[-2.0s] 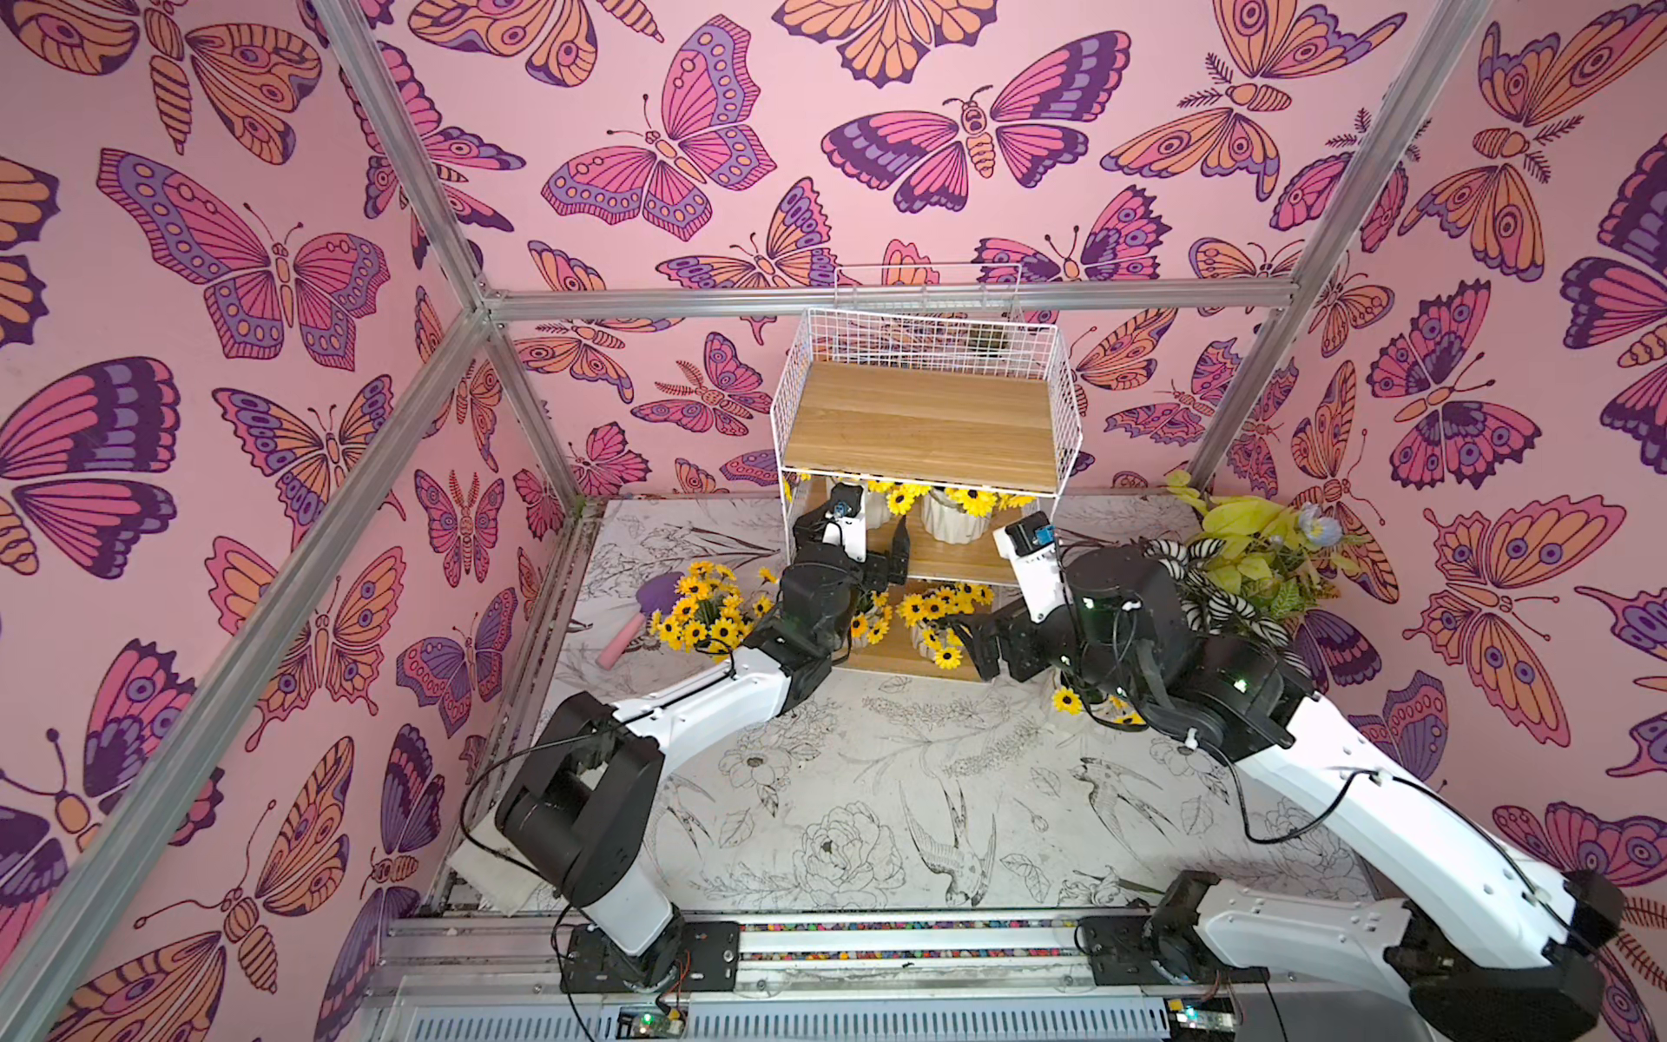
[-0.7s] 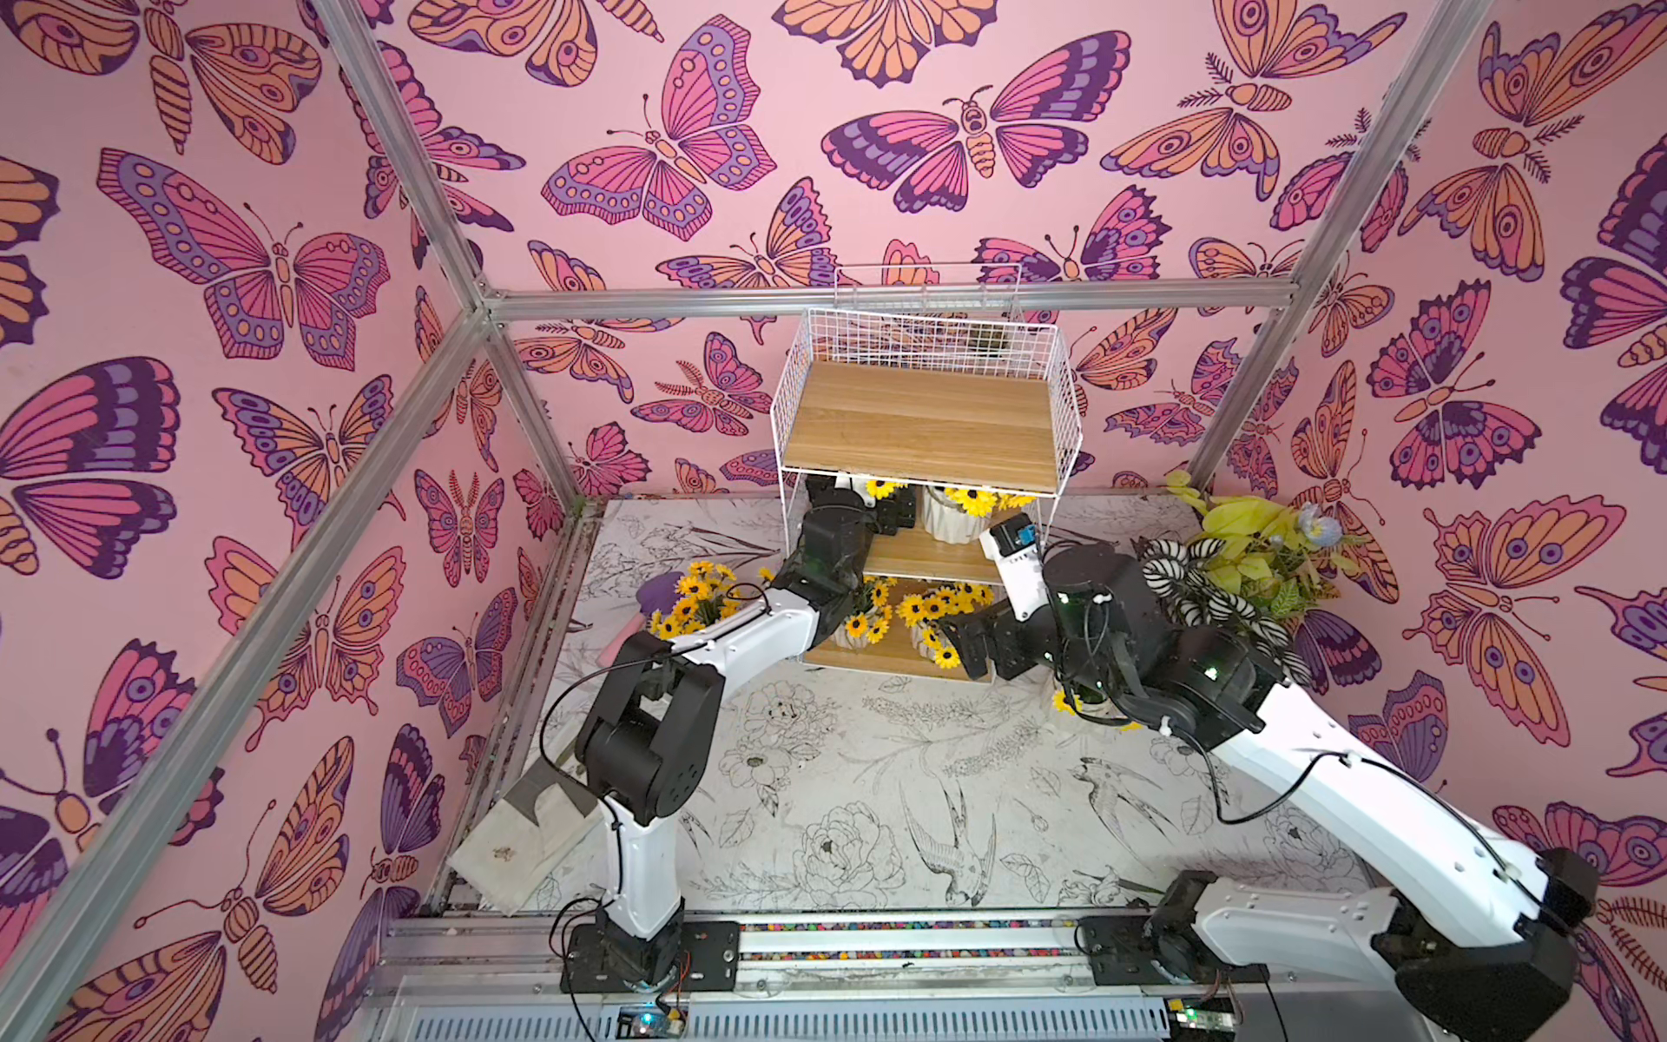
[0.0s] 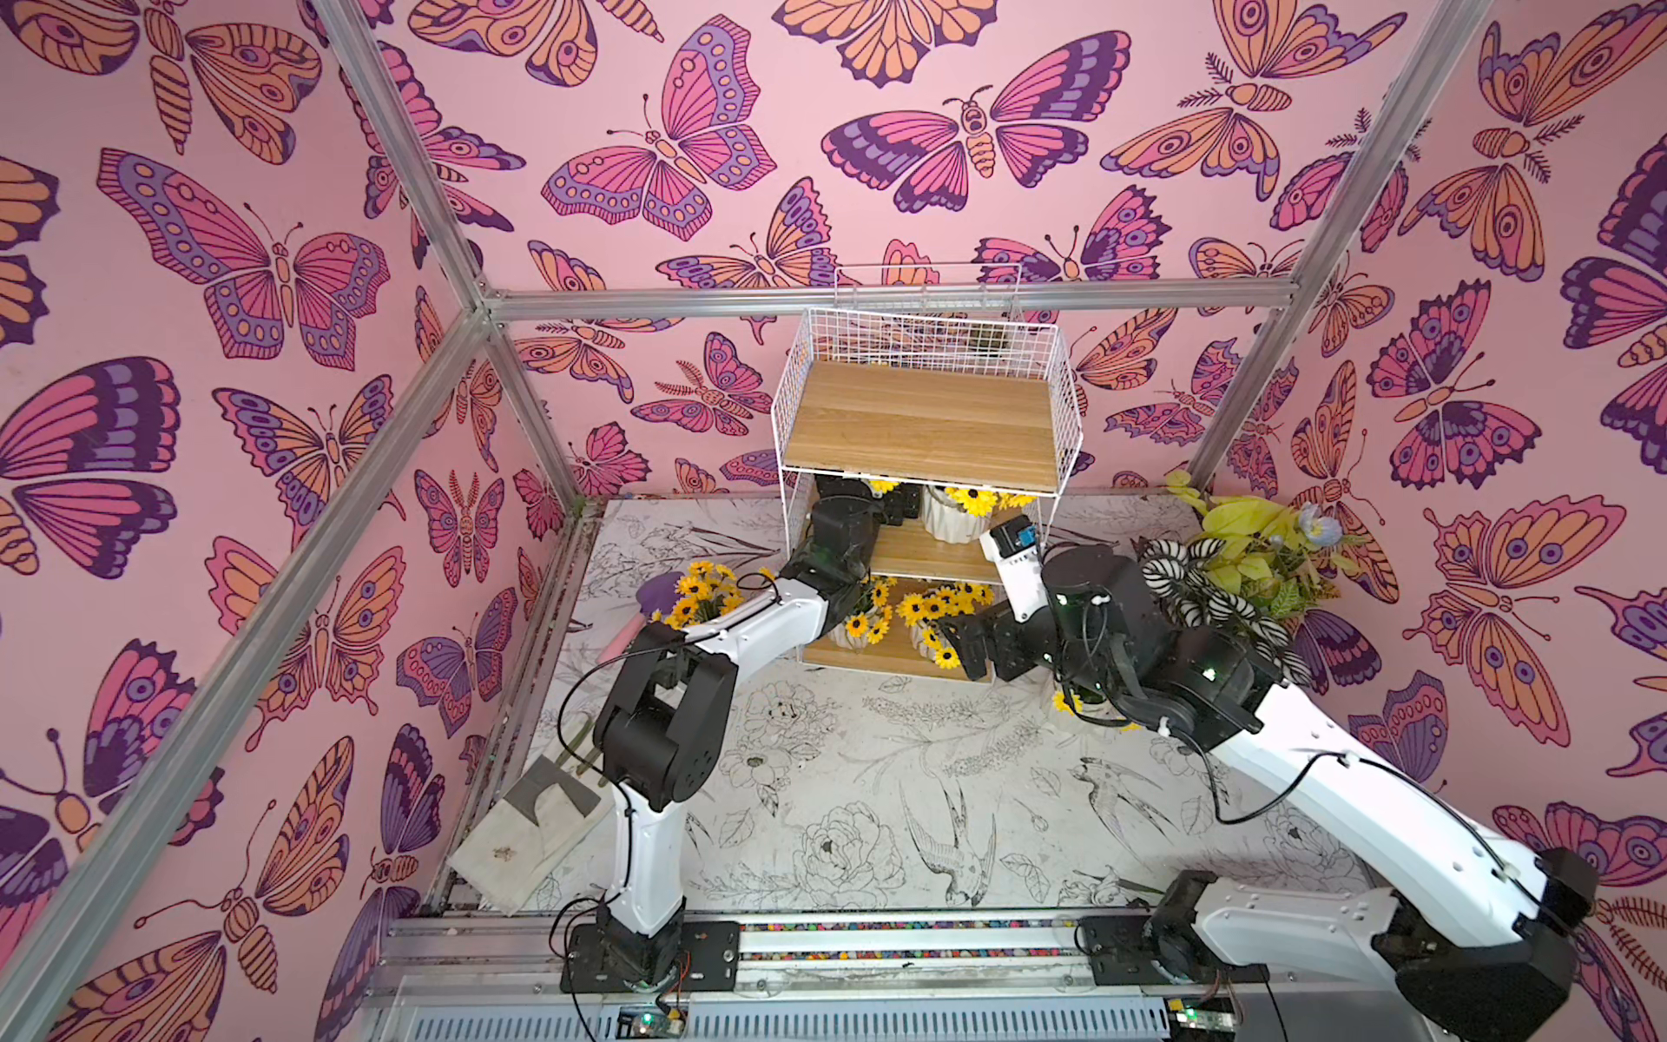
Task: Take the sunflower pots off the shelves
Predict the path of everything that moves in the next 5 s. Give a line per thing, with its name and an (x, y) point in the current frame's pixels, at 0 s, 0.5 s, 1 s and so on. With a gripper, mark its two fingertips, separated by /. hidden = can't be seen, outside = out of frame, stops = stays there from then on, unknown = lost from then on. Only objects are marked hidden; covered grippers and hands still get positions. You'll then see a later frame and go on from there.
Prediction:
white sunflower pot: (873, 495) (870, 498) (865, 513) (860, 528) (860, 531) (857, 536) (853, 542) (850, 554) (851, 567) (861, 585) (872, 604)
left gripper: (823, 479)/(917, 490) (813, 485)/(906, 498) (809, 505)/(902, 515) (806, 525)/(897, 533) (805, 531)/(896, 539) (803, 534)/(898, 541) (796, 540)/(897, 548) (794, 555)/(900, 559) (798, 572)/(905, 578) (807, 604)/(907, 614) (818, 644)/(909, 657)
right gripper: (935, 623)/(982, 615) (935, 623)/(982, 615) (933, 612)/(980, 605) (930, 601)/(977, 596) (930, 578)/(977, 570) (928, 563)/(972, 555) (919, 550)/(964, 542) (917, 536)/(961, 528) stops

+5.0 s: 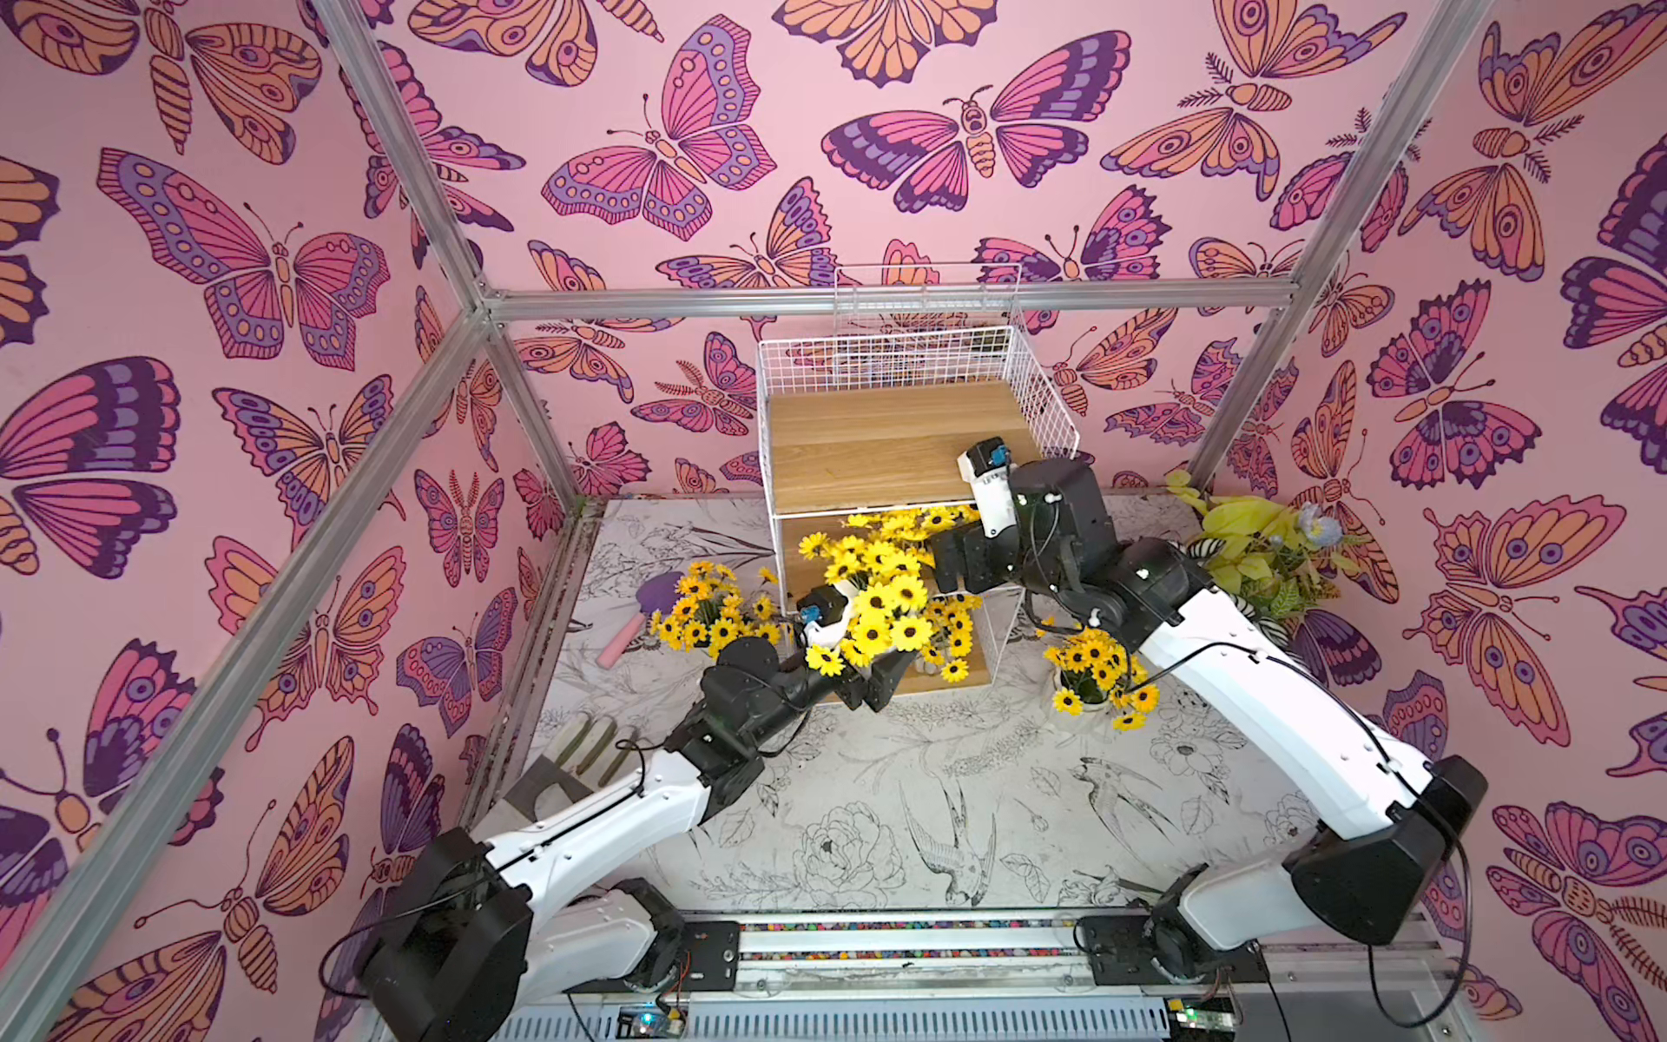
white sunflower pot: (873, 604) (852, 651) (792, 669) (733, 680) (716, 690) (719, 693) (724, 703) (720, 713) stops
left gripper: (818, 643)/(909, 656) (794, 685)/(886, 698) (727, 703)/(820, 714) (688, 727)/(781, 729) (682, 740)/(776, 737) (685, 742)/(779, 735) (693, 748)/(787, 737) (681, 764)/(780, 748) (679, 781)/(779, 763) (692, 779)/(794, 761) (729, 723)/(819, 705)
right gripper: (927, 539)/(972, 531) (943, 565)/(992, 560) (946, 578)/(995, 573) (946, 587)/(995, 582) (946, 591)/(995, 586) (948, 597)/(998, 589) (948, 597)/(998, 589) (943, 600)/(993, 592) (933, 602)/(985, 594) (932, 609)/(984, 601) (929, 638)/(979, 634)

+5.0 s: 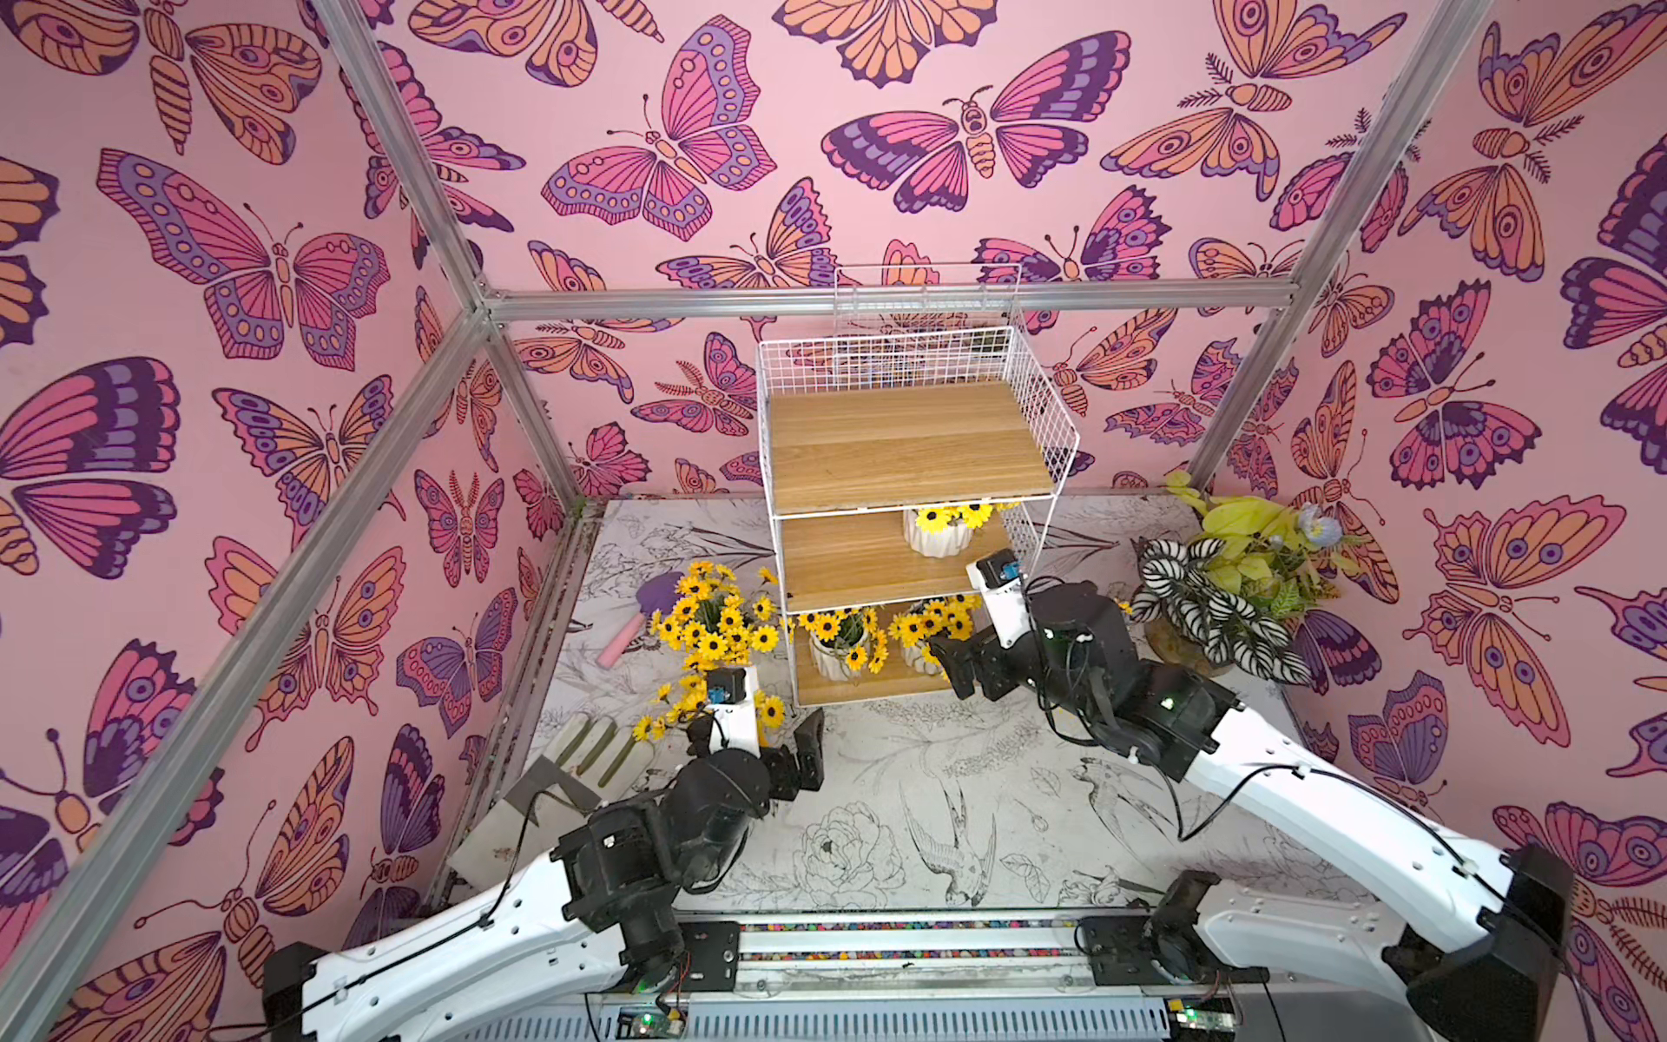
left gripper: (727, 729)/(818, 711) (766, 637)/(830, 619) (769, 578)/(814, 560) (771, 565)/(813, 550) (770, 563)/(812, 547) (768, 563)/(810, 547) (768, 566)/(810, 550) (768, 568)/(810, 552) (770, 568)/(811, 553) (775, 567)/(816, 554) (780, 557)/(820, 544)
right gripper: (930, 641)/(979, 636) (917, 604)/(971, 605) (903, 584)/(973, 579) (896, 563)/(987, 552) (892, 544)/(996, 535) (891, 530)/(997, 527) (886, 518)/(991, 519) (881, 509)/(985, 512) (878, 506)/(980, 509) (881, 513)/(983, 515) (883, 528)/(986, 528)

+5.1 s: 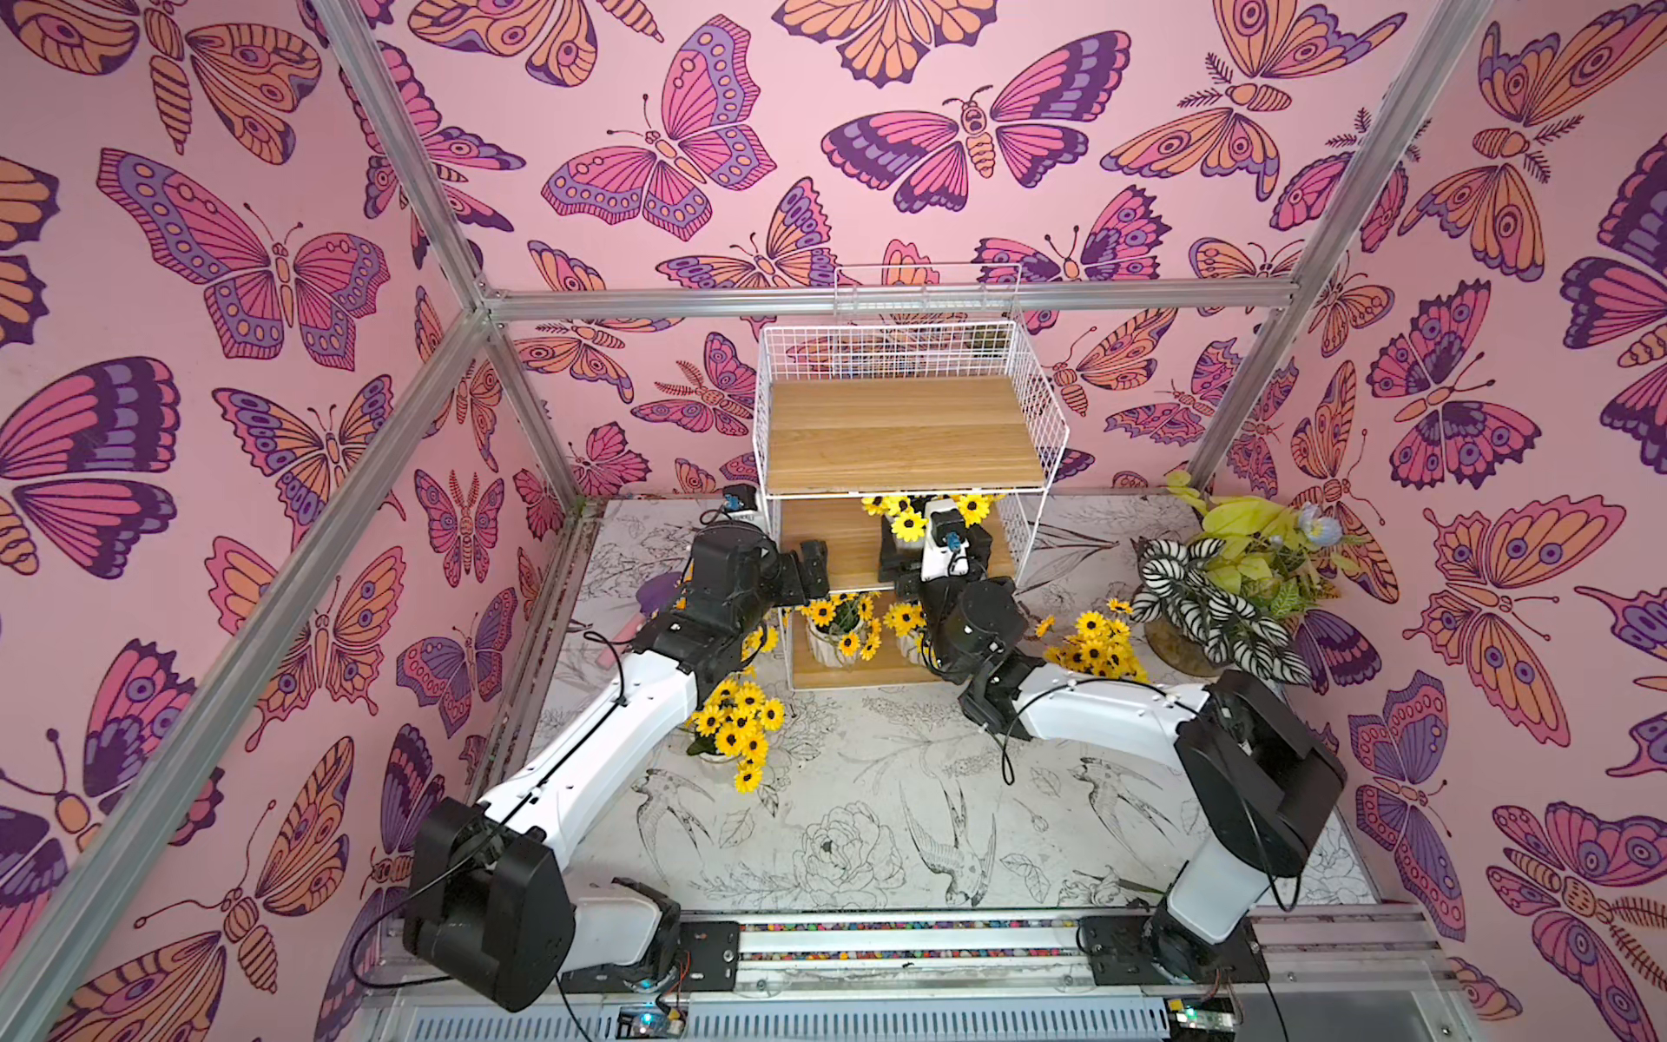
white sunflower pot: (933, 531) (935, 542) (935, 548) (937, 551) (952, 562) (984, 591) (1002, 648) (1013, 683) (1024, 693) (1030, 696) (1035, 701)
left gripper: (781, 555)/(820, 542) (781, 552)/(820, 537) (779, 549)/(820, 534) (779, 547)/(820, 531) (779, 547)/(820, 531) (779, 547)/(820, 531) (779, 548)/(821, 533) (781, 555)/(823, 539) (784, 565)/(826, 552) (785, 591)/(828, 578) (789, 612)/(837, 597)
right gripper: (883, 531)/(987, 531) (888, 555)/(995, 547) (891, 567)/(999, 559) (896, 579)/(1005, 568) (913, 598)/(1021, 588) (945, 638)/(1042, 627) (964, 695)/(1054, 684) (977, 729)/(1065, 716) (987, 737)/(1073, 727) (991, 741)/(1081, 731) (994, 745)/(1085, 738)

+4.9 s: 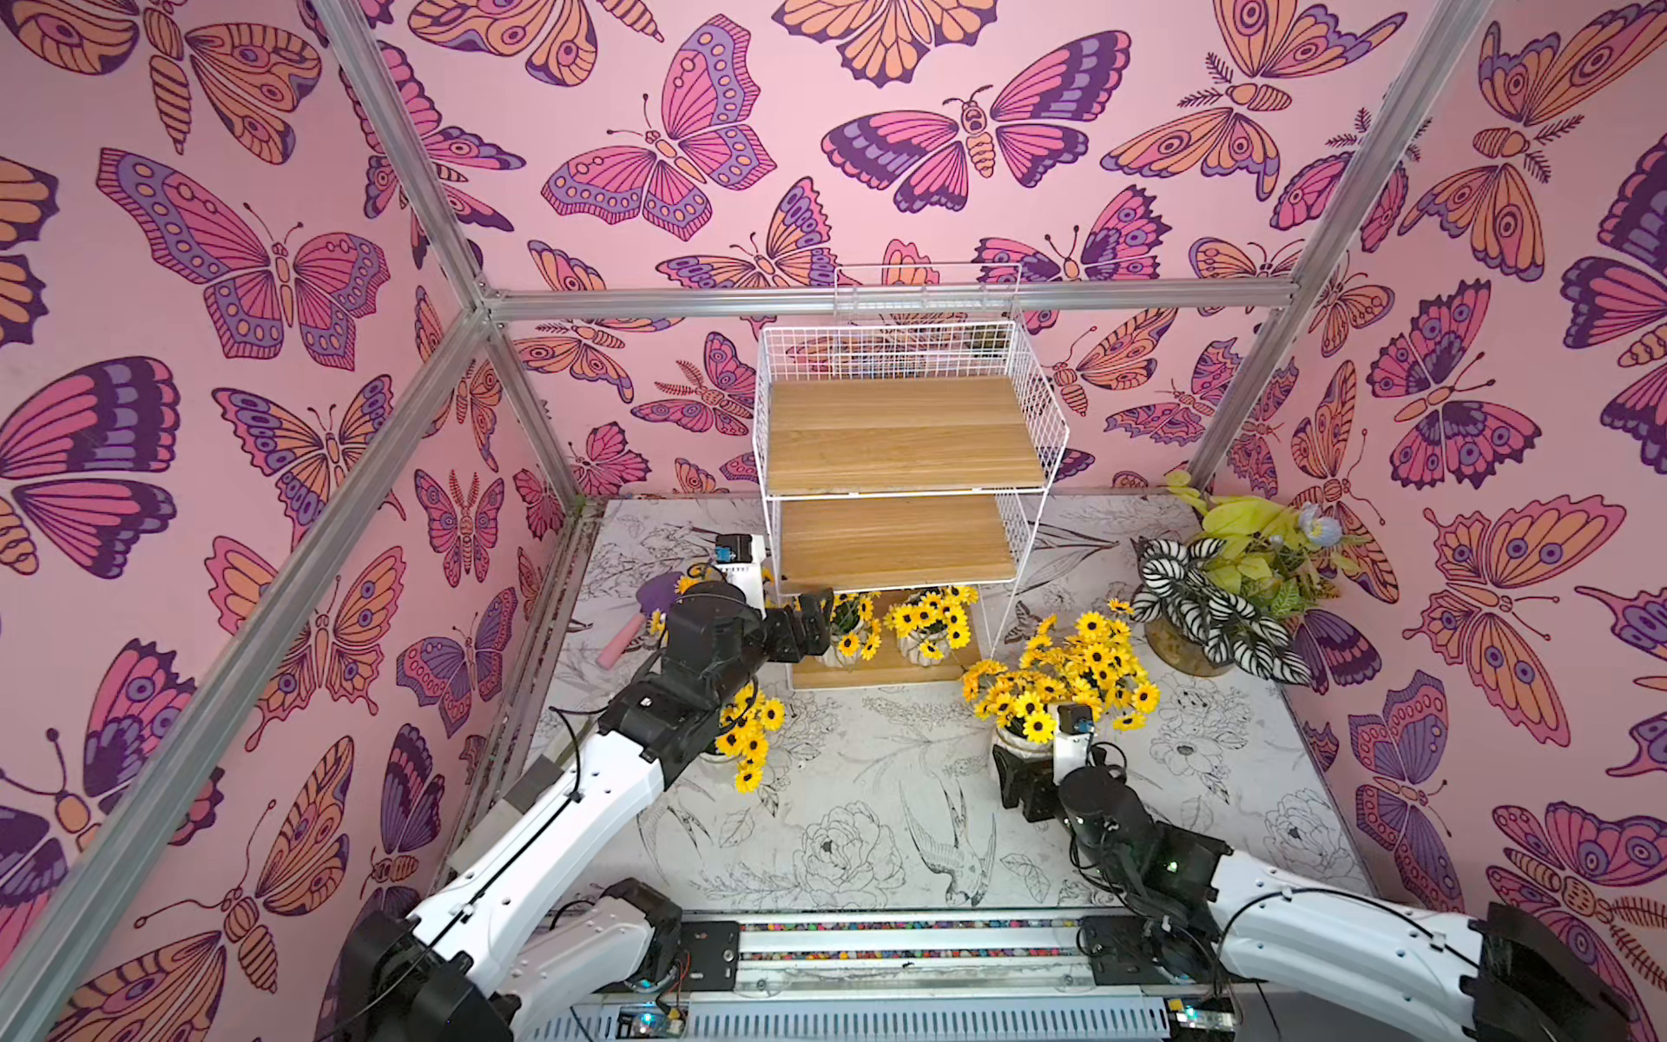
white sunflower pot: (1034, 701) (1039, 703) (1037, 753) (1040, 755) (1047, 751) stops
left gripper: (787, 607)/(831, 594) (794, 625)/(854, 607) (784, 643)/(828, 628) (802, 679)/(855, 665) (817, 705)/(873, 698) (809, 704)/(883, 708) (794, 688)/(889, 697) (799, 675)/(893, 678) (799, 651)/(888, 653) (795, 635)/(880, 635) (795, 630)/(880, 630)
right gripper: (992, 745)/(1084, 737) (998, 745)/(1089, 740) (992, 784)/(1094, 781) (994, 795)/(1101, 787) (995, 803)/(1110, 792) (1001, 801)/(1116, 795) (993, 807)/(1105, 799) (964, 827)/(1070, 804) (952, 829)/(1055, 802) (941, 831)/(1041, 802) (935, 826)/(1037, 800)

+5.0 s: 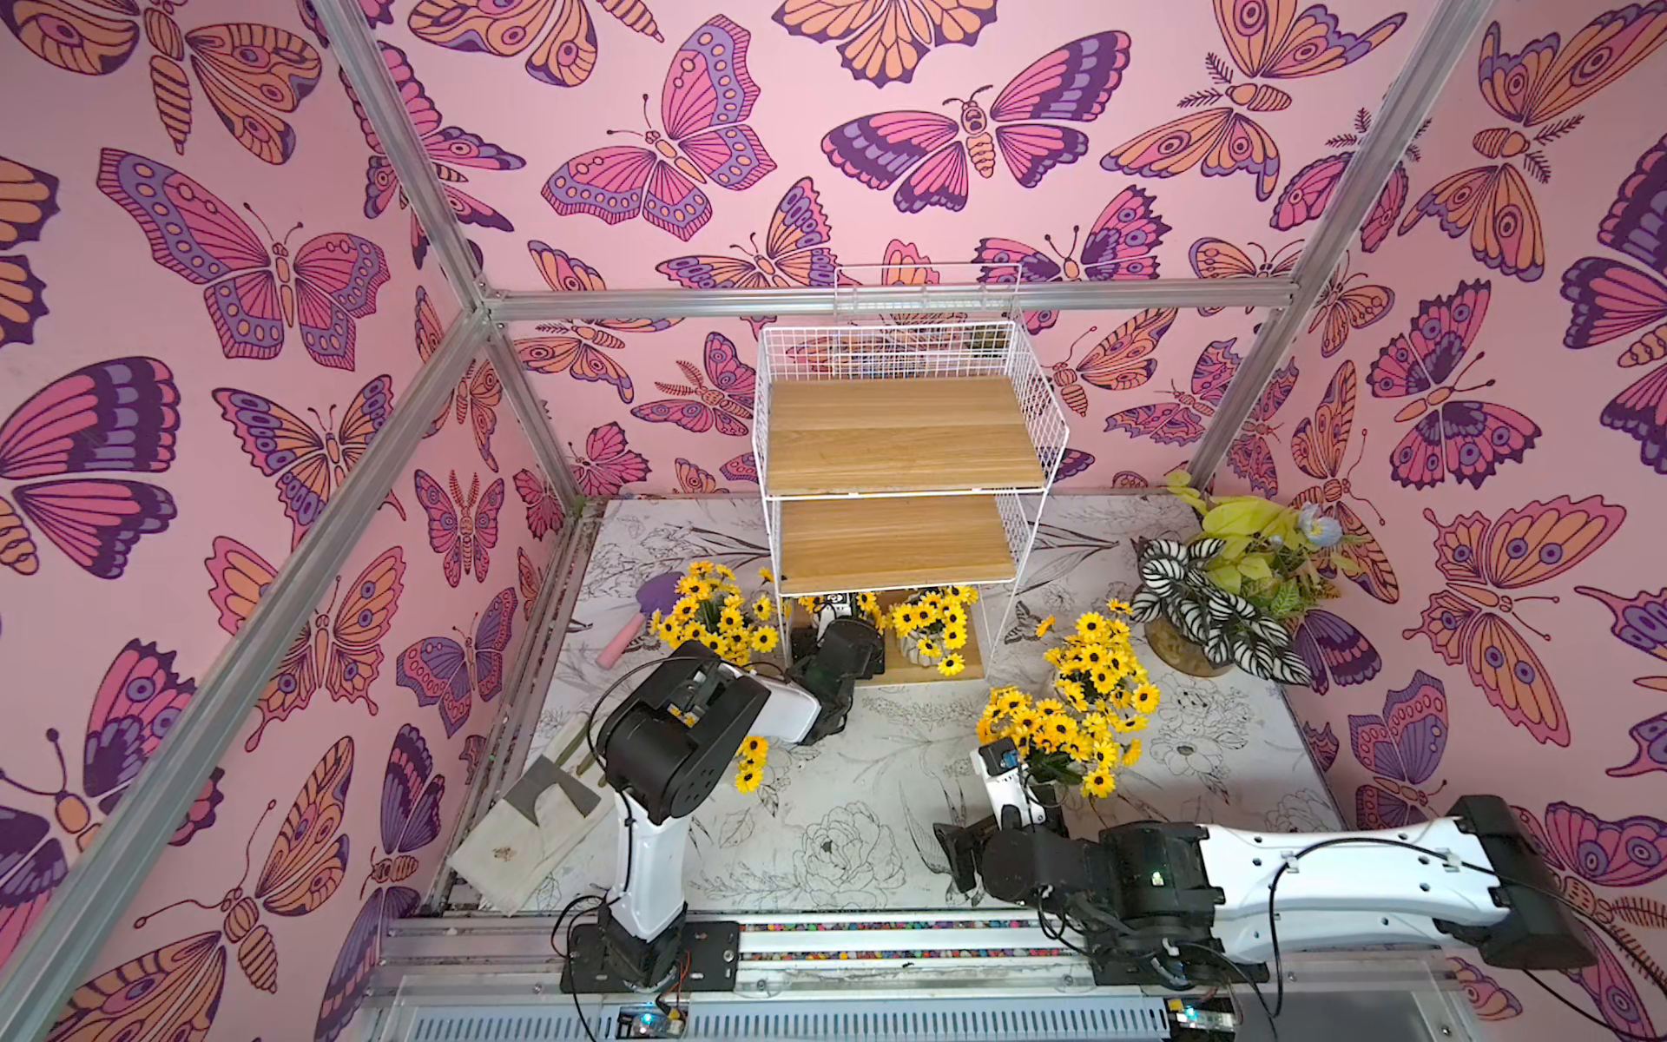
white sunflower pot: (836, 623) (849, 641) (839, 685) (803, 715) (782, 729) stops
left gripper: (794, 630)/(880, 630) (807, 664)/(896, 672) (792, 706)/(886, 716) (755, 754)/(848, 757) (734, 779)/(832, 777) (728, 783)/(831, 785) (723, 792)/(827, 794) (724, 801)/(828, 805) (752, 817)/(853, 834) (802, 831)/(881, 820) (833, 832)/(904, 814)
right gripper: (935, 826)/(1037, 800) (946, 813)/(1045, 797) (956, 797)/(1047, 784) (928, 775)/(1015, 758) (902, 755)/(994, 730) (892, 737)/(984, 706) (887, 721)/(978, 691) (884, 702)/(977, 680) (876, 677)/(970, 662) (882, 657)/(976, 644) (875, 644)/(968, 632)

